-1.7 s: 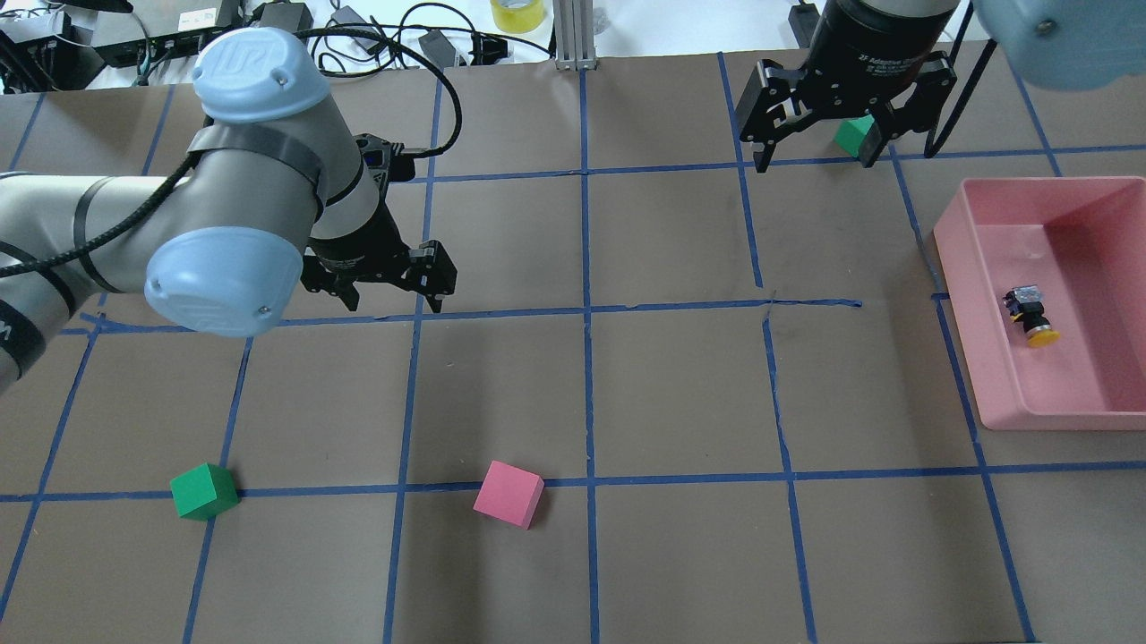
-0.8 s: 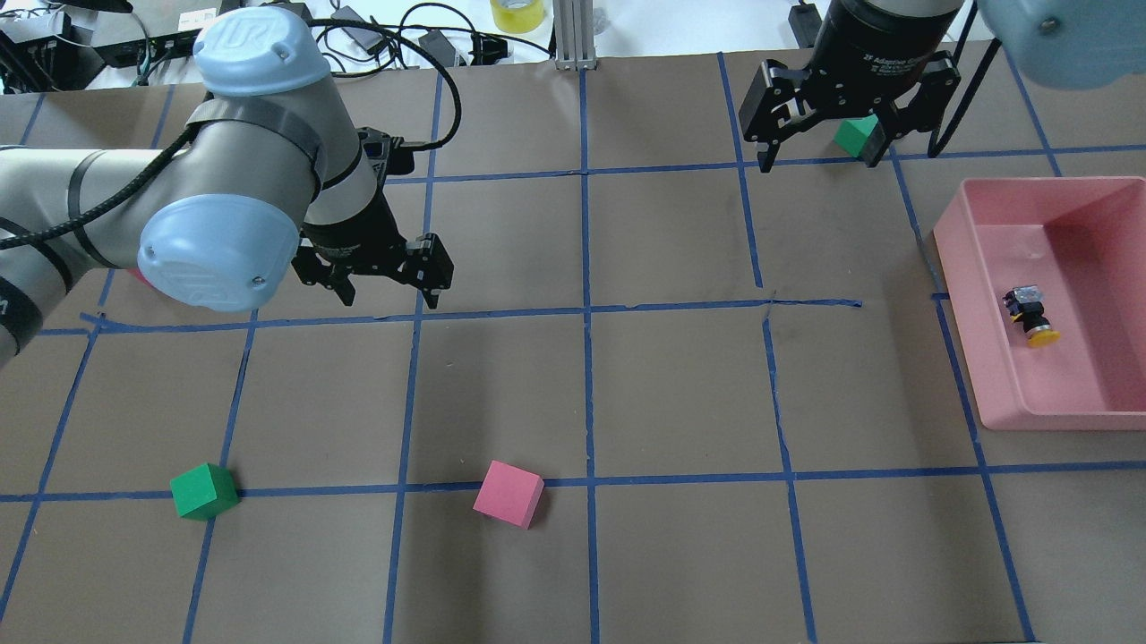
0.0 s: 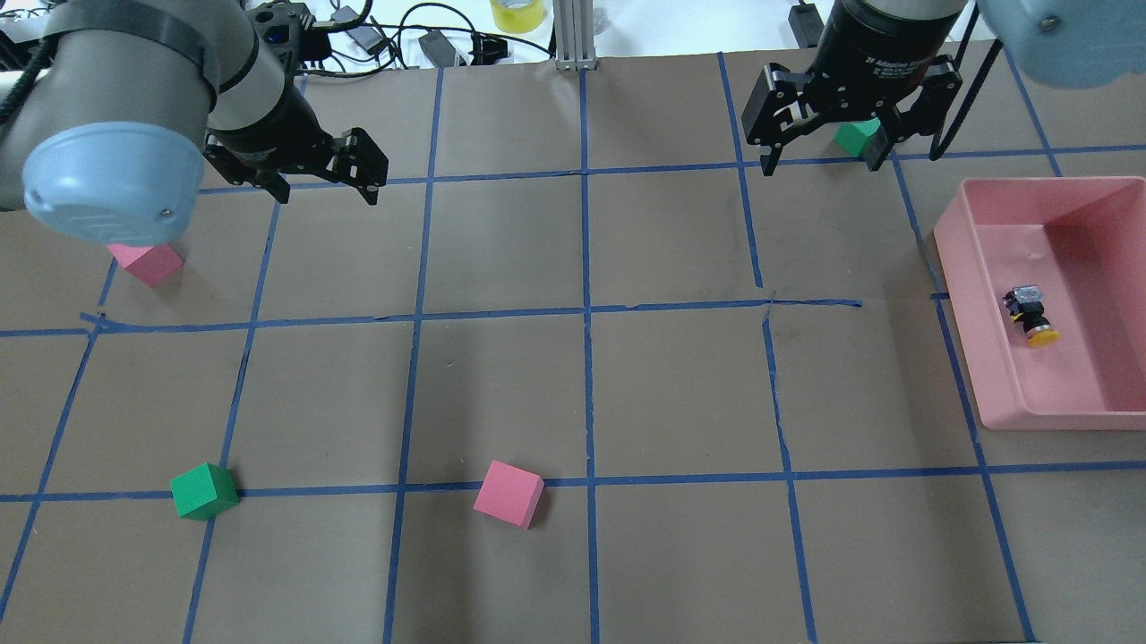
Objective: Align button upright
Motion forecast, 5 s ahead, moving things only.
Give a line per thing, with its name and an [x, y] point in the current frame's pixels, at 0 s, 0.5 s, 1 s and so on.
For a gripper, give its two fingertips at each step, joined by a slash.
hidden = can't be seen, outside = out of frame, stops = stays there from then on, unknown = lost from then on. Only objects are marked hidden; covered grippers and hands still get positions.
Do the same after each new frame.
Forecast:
robot's left gripper: [289, 197]/[371, 197] [254, 210]/[339, 207] [233, 268]/[324, 256] [214, 285]/[310, 275] [220, 288]/[314, 277] [246, 280]/[337, 268] [264, 272]/[353, 263] [264, 272]/[353, 262] [258, 266]/[348, 258] stops
robot's right gripper: [769, 169]/[866, 164] [769, 170]/[865, 165] [777, 170]/[874, 164] [796, 160]/[893, 156] [936, 159]/[1028, 157] [1036, 200]/[1114, 194] [1045, 232]/[1116, 224] [1037, 251]/[1106, 244] [1035, 258]/[1104, 252] [1028, 275]/[1095, 269] [1018, 292]/[1083, 287]

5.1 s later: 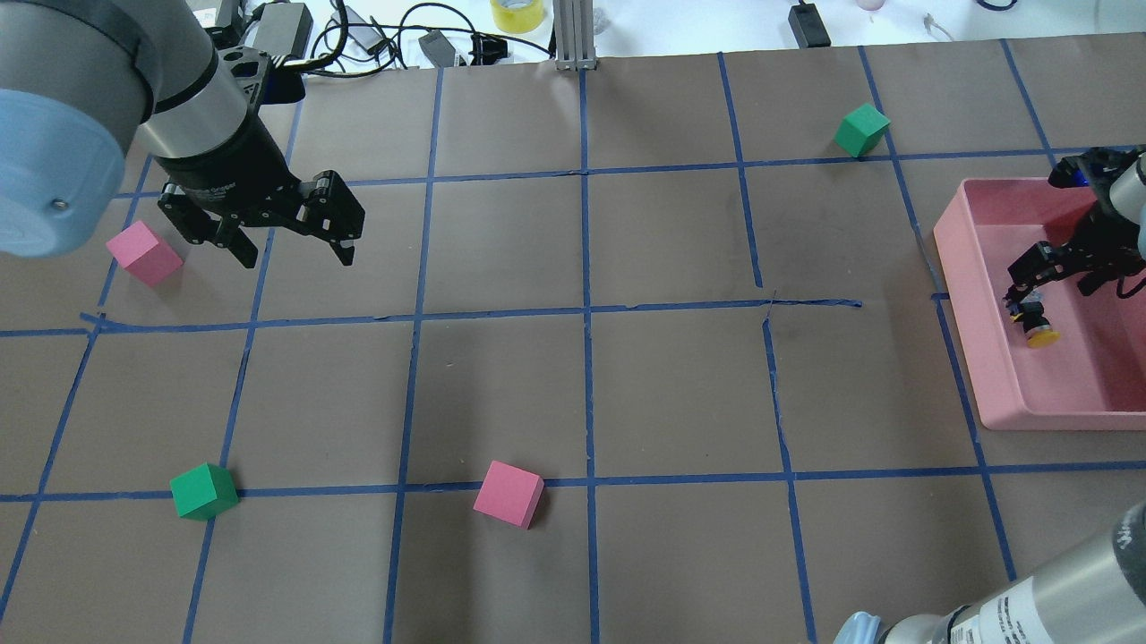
black push button with yellow cap: [1031, 317] [1031, 317] [1031, 317] [1031, 317] [1032, 317] [1041, 318] [1051, 315] [1084, 283] [1043, 210] [849, 186] [705, 228]
robot's right gripper: [1017, 294]/[1082, 289] [1011, 303]/[1075, 298] [1006, 311]/[1069, 306] [1007, 302]/[1069, 296] [1006, 303]/[1067, 297] [1020, 309]/[1051, 306] [1026, 306]/[1054, 303] [1055, 278]/[1086, 275] [1029, 194]/[1064, 189] [818, 173]/[853, 169] [633, 216]/[664, 214]

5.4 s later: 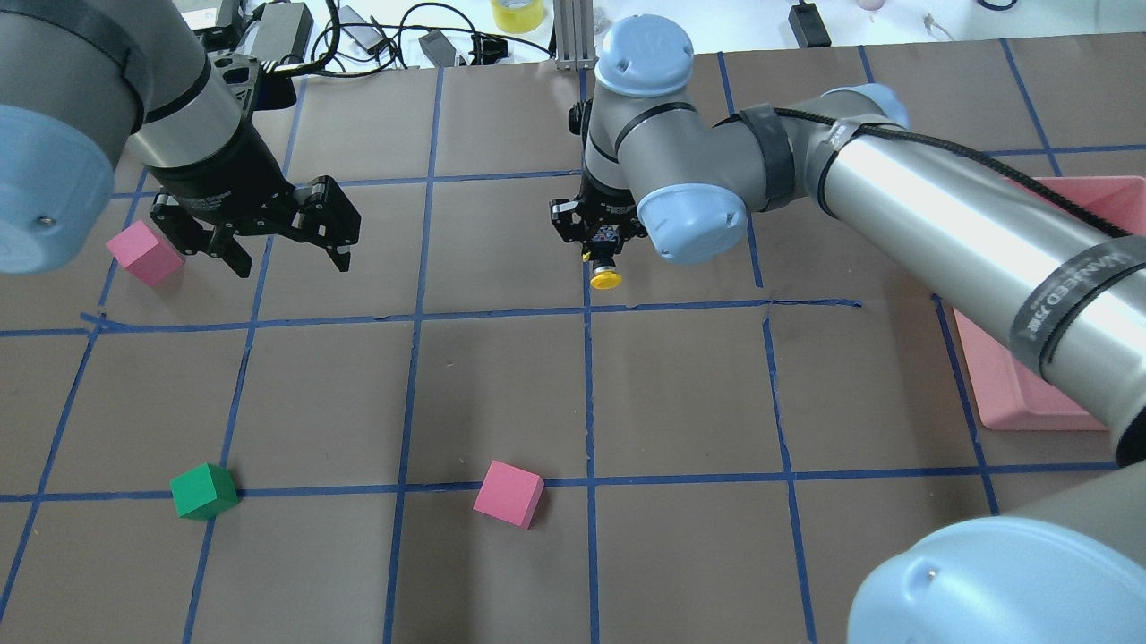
black push button with yellow cap: [605, 261] [580, 290] [569, 308] [569, 315] stops
robot's left gripper: [252, 270]/[343, 264] [251, 269]/[342, 262] [253, 268]/[344, 261] [274, 270]/[363, 260] [291, 307]/[380, 295] [311, 363]/[401, 349] [372, 394]/[456, 383] [433, 410]/[511, 400] [470, 397]/[543, 392] [489, 391]/[560, 388] [515, 394]/[581, 386]
robot's right gripper: [585, 248]/[614, 246] [563, 278]/[591, 279] [553, 296]/[581, 296] [554, 309]/[585, 309] [560, 255]/[629, 255] [735, 193]/[823, 190] [806, 184]/[909, 177] [790, 169]/[889, 159] [780, 158]/[874, 148] stops

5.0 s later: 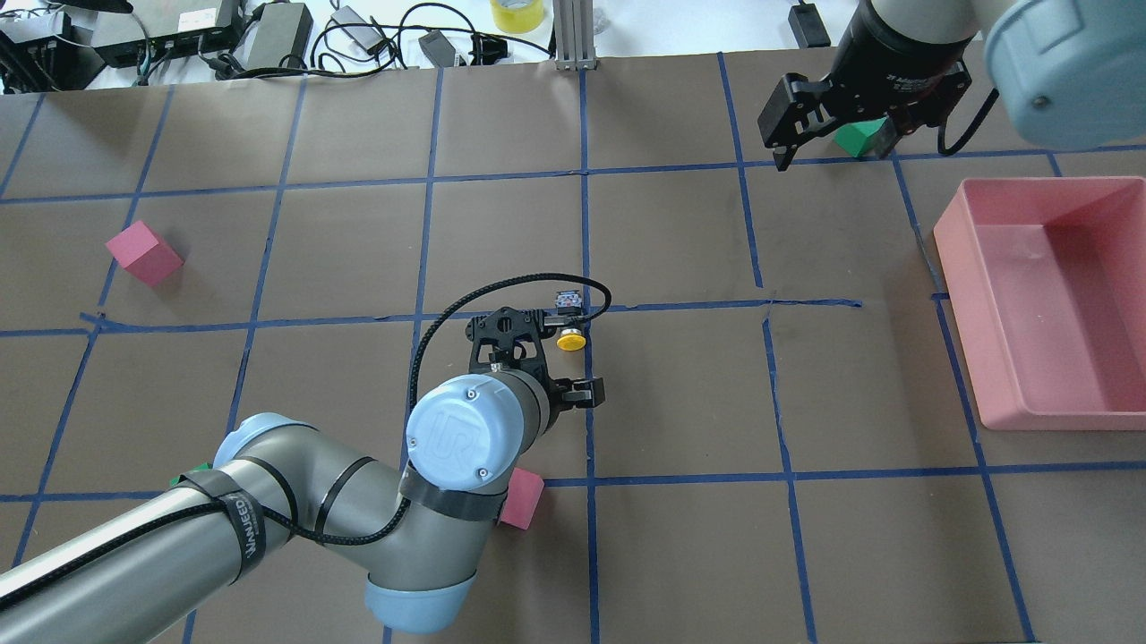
robot's left gripper: [514, 393]/[580, 386] [528, 393]/[587, 377] [544, 378]/[601, 359] [554, 367]/[607, 351] [553, 357]/[606, 347] [553, 349]/[606, 341] [552, 348]/[604, 342] [562, 340]/[600, 338] [567, 339]/[594, 339] [562, 334]/[589, 336] [543, 325]/[572, 326]

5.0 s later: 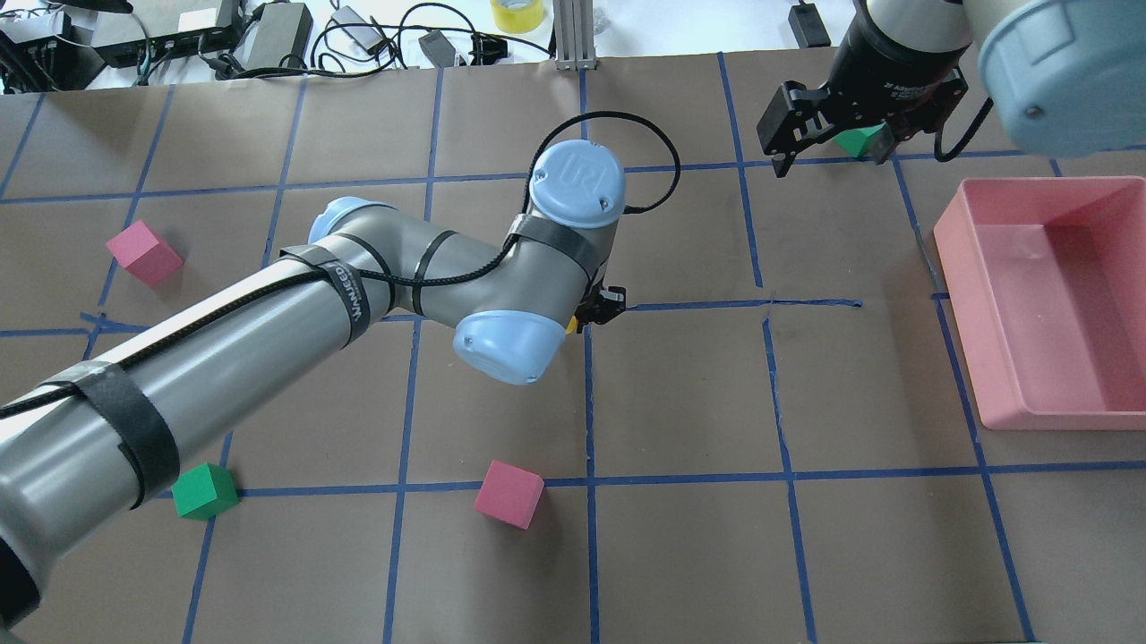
black push button with yellow cap: [566, 313] [530, 326] [506, 318] [526, 318] [531, 329] [544, 334] [559, 334] stops
robot's left gripper: [546, 324]/[575, 325] [517, 341]/[547, 339] [493, 333]/[524, 324] [515, 334]/[545, 320] [524, 346]/[551, 329] [539, 351]/[564, 332] [558, 350]/[581, 329] stops

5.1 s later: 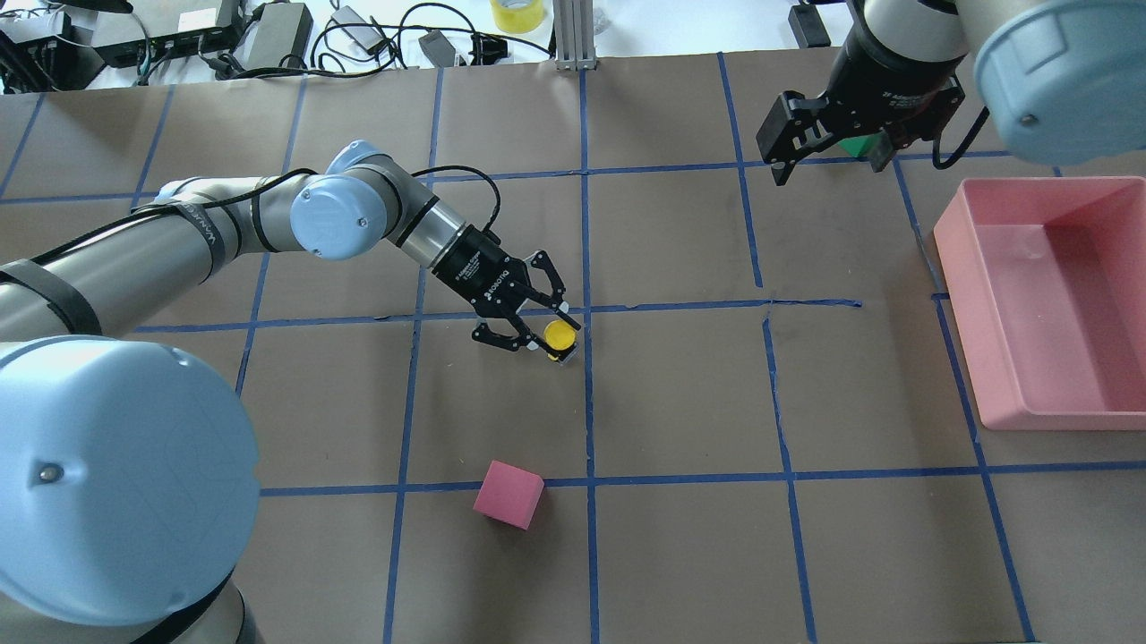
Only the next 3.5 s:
robot's left gripper: [558, 353]/[577, 330] [558, 358]/[577, 335] [556, 362]/[575, 339] [539, 367]/[579, 320] [495, 346]/[547, 298] [392, 295]/[457, 263] [308, 258]/[379, 230] [243, 219]/[324, 210]

